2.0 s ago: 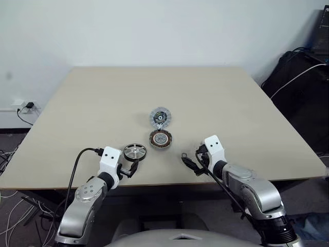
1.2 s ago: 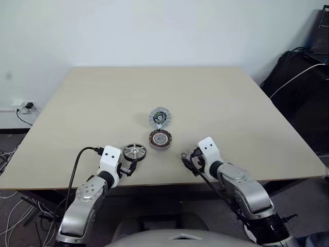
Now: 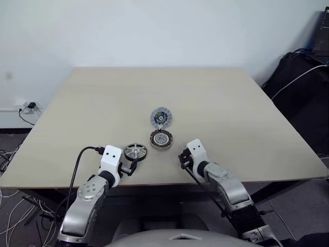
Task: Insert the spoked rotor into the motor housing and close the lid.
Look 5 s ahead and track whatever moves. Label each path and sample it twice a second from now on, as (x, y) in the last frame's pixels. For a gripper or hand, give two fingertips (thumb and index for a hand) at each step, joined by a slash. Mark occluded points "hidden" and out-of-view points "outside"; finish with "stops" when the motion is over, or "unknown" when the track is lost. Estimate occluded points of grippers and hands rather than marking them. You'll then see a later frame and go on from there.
right gripper: (179, 155)/(182, 154) (175, 142)/(178, 140) (159, 136)/(161, 134) (156, 137)/(158, 135) (155, 137)/(157, 136) (156, 137)/(158, 136) (155, 133)/(157, 131) (156, 137)/(158, 135) (154, 137)/(156, 136) (152, 136)/(154, 134) (150, 135)/(153, 133)
human hand: outside outside outside outside outside (319, 206)/(315, 213) (303, 204)/(299, 211) (299, 203)/(296, 210) (300, 205)/(297, 211) (305, 207)/(302, 214) (308, 208)/(304, 215)

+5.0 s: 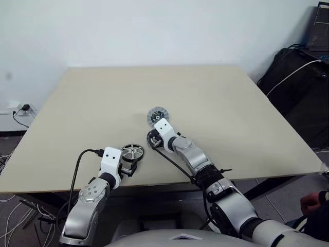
left gripper: (116, 156)/(137, 160) (115, 155)/(135, 158) (112, 154)/(133, 156) (112, 154)/(134, 156) (112, 153)/(134, 155) (104, 146)/(126, 148) (109, 146)/(131, 148) (109, 148)/(131, 150) stops
right gripper: (150, 135)/(153, 133) (155, 134)/(157, 133) (159, 133)/(162, 131) (156, 137)/(158, 136) (159, 135)/(162, 133) (169, 134)/(171, 133) (155, 132)/(157, 130) (155, 137)/(158, 135) (155, 137)/(158, 135) (156, 133)/(159, 132) (154, 133)/(157, 131)
human hand: (308, 208)/(304, 215) (308, 207)/(304, 214) (307, 206)/(303, 213) (307, 205)/(304, 212) (309, 205)/(305, 212) (306, 203)/(303, 210) (306, 203)/(302, 210) stops

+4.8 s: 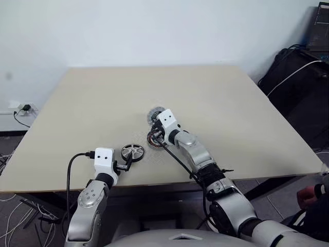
right gripper: (153, 129)/(155, 128) (157, 138)/(159, 136) (160, 135)/(162, 133) (158, 137)/(160, 136) (157, 138)/(159, 136) (155, 136)/(157, 134) stops
human hand: (304, 202)/(301, 208) (304, 202)/(301, 208) (304, 201)/(300, 207) (302, 200)/(299, 207) (300, 200)/(297, 206) (295, 197)/(293, 204) (293, 195)/(290, 202) (293, 194)/(290, 201) stops

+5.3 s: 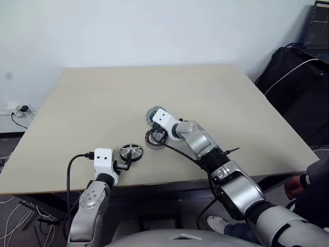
left gripper: (110, 149)/(131, 151) (110, 149)/(131, 151) (110, 149)/(131, 151) (110, 149)/(131, 151) (110, 149)/(131, 151) (110, 149)/(131, 152) (110, 150)/(131, 152) (114, 153)/(134, 158) (117, 157)/(133, 154) (120, 156)/(129, 149) (126, 151)/(129, 147)
right gripper: (154, 134)/(156, 133) (156, 136)/(158, 134) (156, 137)/(158, 136) (156, 138)/(158, 136) (156, 138)/(158, 137) (158, 136)/(160, 135) (163, 130)/(165, 129) (176, 149)/(177, 148) (179, 150)/(180, 149) (180, 151)/(181, 150) (180, 152)/(181, 151)

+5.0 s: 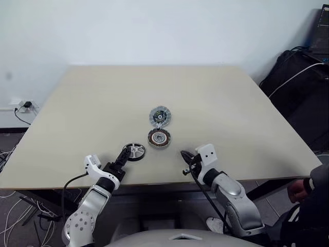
spoked rotor: (134, 152) (134, 152) (134, 152) (132, 146) (142, 134) (155, 130) (162, 130) (162, 133) (161, 136) stops
left gripper: (126, 151)/(129, 147) (130, 152)/(132, 147) (131, 154)/(132, 150) (129, 150)/(130, 147) (138, 138)/(139, 136) (151, 134)/(152, 131) (158, 134)/(159, 131) (159, 135)/(160, 132) (158, 135)/(162, 128) (154, 134)/(158, 127) (142, 137)/(154, 131)

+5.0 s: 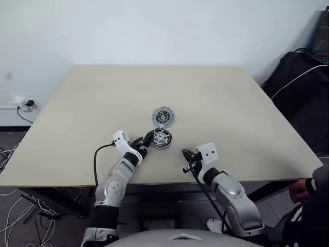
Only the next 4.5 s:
left gripper: (142, 137)/(154, 131) (136, 145)/(145, 143) (130, 151)/(134, 153) (132, 152)/(134, 152) (134, 153)/(135, 153) (136, 153)/(138, 153) stops
right gripper: (182, 150)/(183, 149) (179, 150)/(180, 149) (173, 147)/(174, 146) (160, 136)/(161, 135) (157, 136)/(158, 135) (155, 134)/(156, 133) (155, 135)/(156, 134) (159, 139)/(160, 138) stops

